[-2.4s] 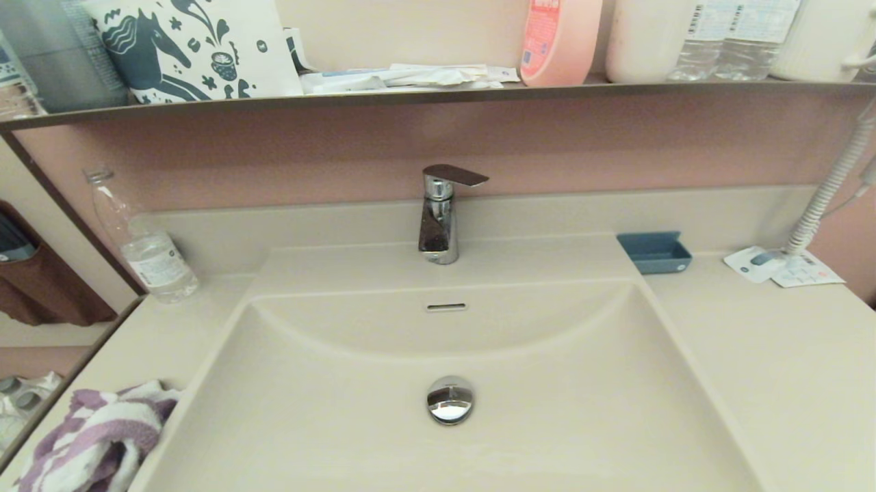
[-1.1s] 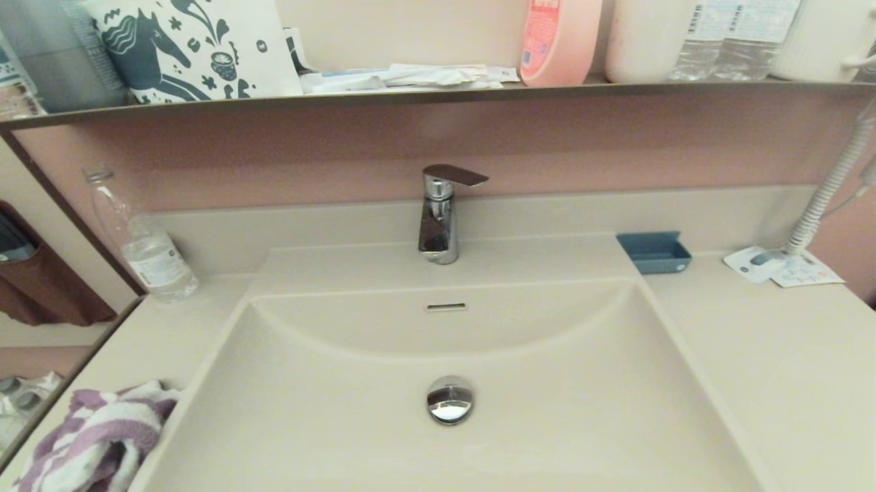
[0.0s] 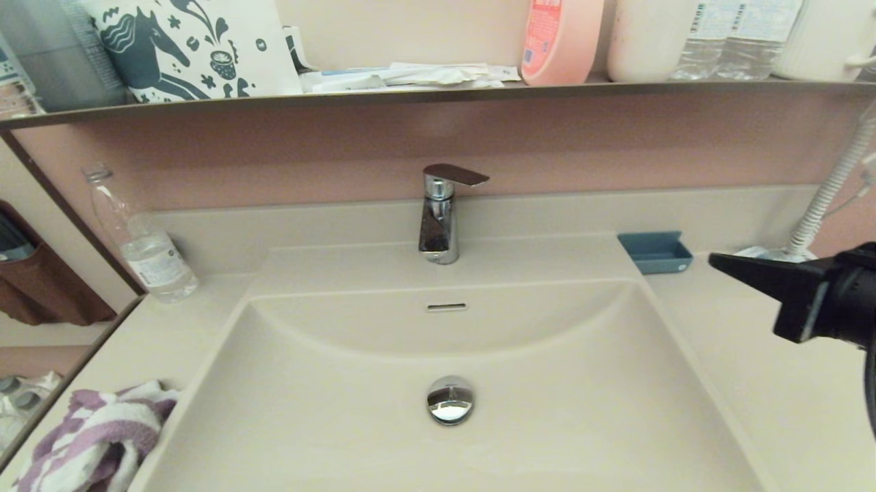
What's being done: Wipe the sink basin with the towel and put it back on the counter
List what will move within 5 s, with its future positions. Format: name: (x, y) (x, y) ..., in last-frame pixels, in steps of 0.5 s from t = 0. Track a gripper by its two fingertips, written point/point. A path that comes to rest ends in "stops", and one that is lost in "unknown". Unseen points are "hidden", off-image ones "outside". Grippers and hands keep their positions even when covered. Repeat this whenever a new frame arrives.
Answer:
robot's right gripper: (707, 259)/(708, 259) (578, 226)/(580, 226) (492, 218)/(493, 217) (458, 201)/(459, 201) (460, 197)/(461, 197) (459, 175)/(460, 175) (459, 160)/(460, 160) (461, 156)/(463, 155) (459, 183)/(460, 183) (447, 140)/(448, 139) (461, 131)/(462, 130)

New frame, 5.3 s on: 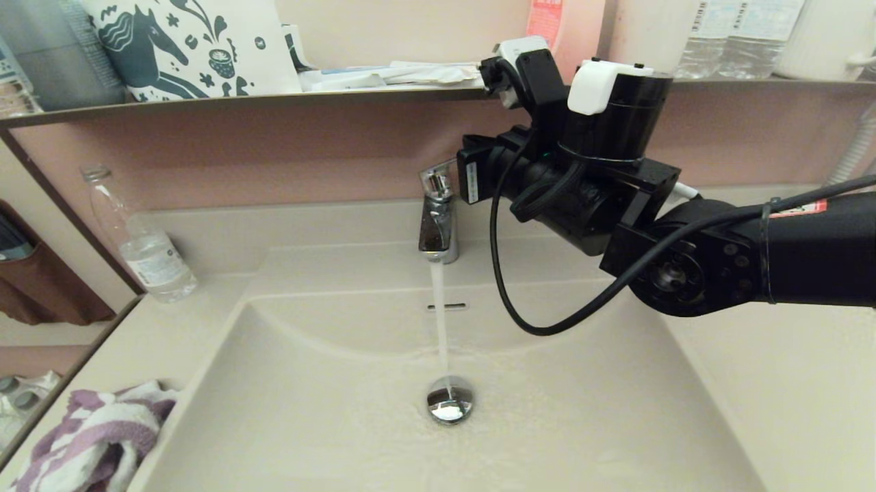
robot's right gripper: (464, 138)/(465, 138) (467, 156)/(468, 156) (472, 175)/(473, 174) (490, 172)/(492, 172) (592, 202)/(593, 202) outside outside outside outside outside outside

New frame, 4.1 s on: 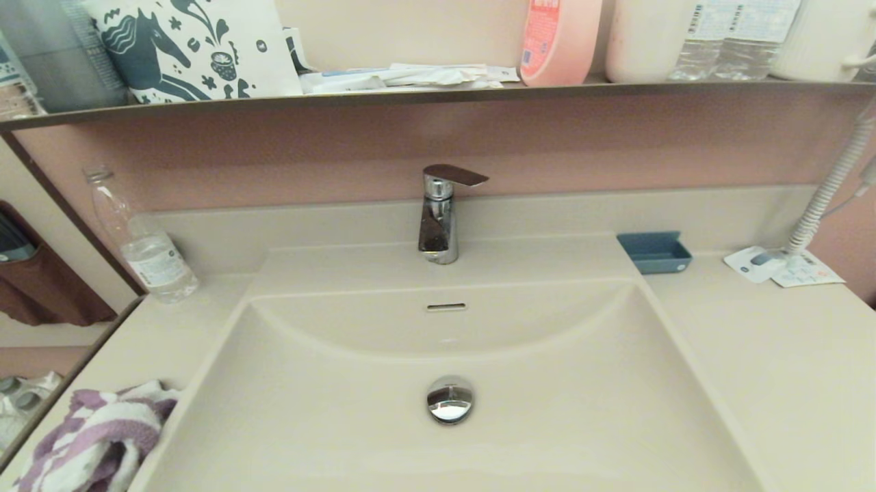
robot's left gripper: outside outside outside outside outside outside outside outside outside (16, 466)/(18, 466) outside

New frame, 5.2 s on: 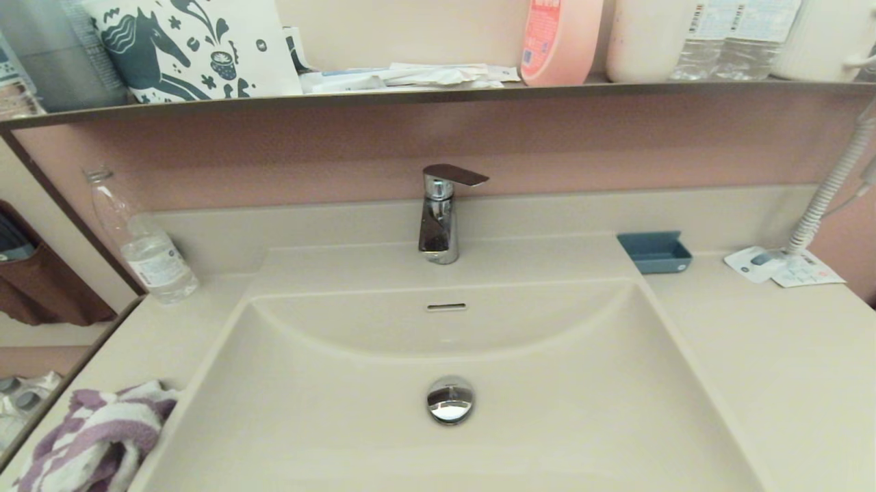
purple and white striped towel: (93, 446) (93, 446) (93, 446) (93, 446) (93, 446) (93, 446) (93, 446) (95, 446) (94, 435) (82, 420) (85, 364)
robot's left gripper: outside outside (32, 456)/(97, 473) (46, 452)/(109, 467) (101, 444)/(155, 449) (109, 466)/(160, 468) (131, 477)/(165, 479) (123, 462)/(152, 464) (88, 424)/(92, 424) (76, 405)/(80, 405) (49, 291)/(53, 289)

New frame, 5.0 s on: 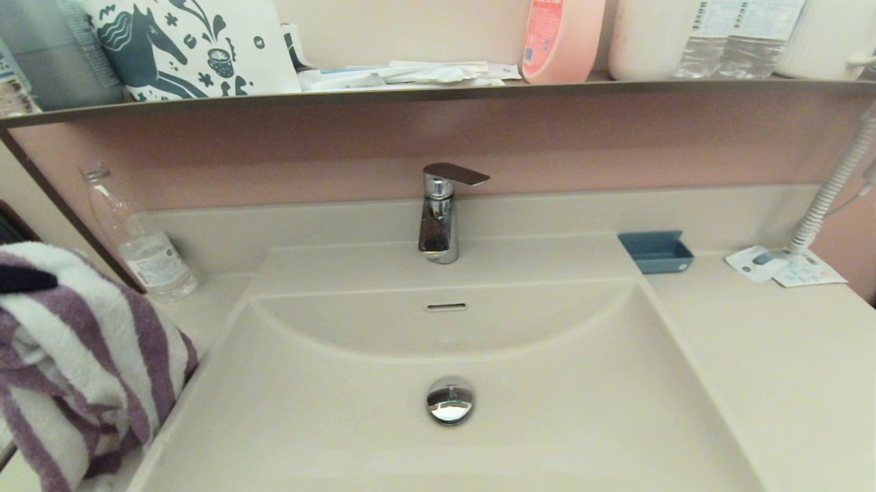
purple and white striped towel: (85, 364) (101, 317) (169, 307) (249, 306) (265, 283) (235, 286) (400, 394) (454, 424) (462, 445) (447, 452) (390, 450)
robot's left gripper: (49, 291)/(53, 289) (40, 215)/(45, 210) (154, 170)/(158, 165) (256, 221)/(262, 217) (182, 149)/(189, 144) (194, 162)/(201, 157) (374, 302)/(380, 299) (527, 373)/(534, 371) (564, 451)/(570, 450) outside outside

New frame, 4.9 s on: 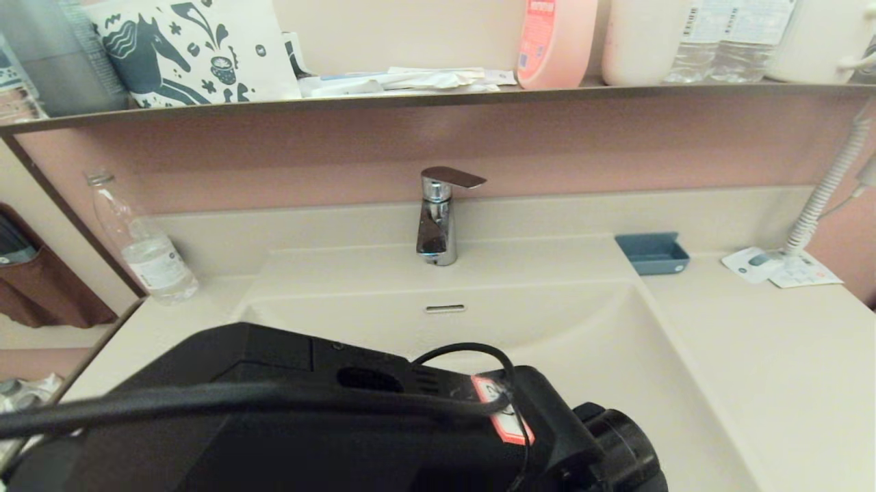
purple and white striped towel: (404, 454) (352, 441) (324, 417) (323, 395) (340, 391) (371, 389) (417, 388) (449, 397) (431, 412) (418, 415) (429, 400)
robot's left gripper: outside (387, 481)/(392, 482) (357, 438)/(362, 439) (374, 390)/(378, 391) (398, 380)/(402, 380) (437, 366)/(441, 366) (507, 361)/(512, 361) (524, 401)/(529, 402) (434, 452)/(439, 453) (338, 466)/(344, 467) (352, 384)/(356, 385)

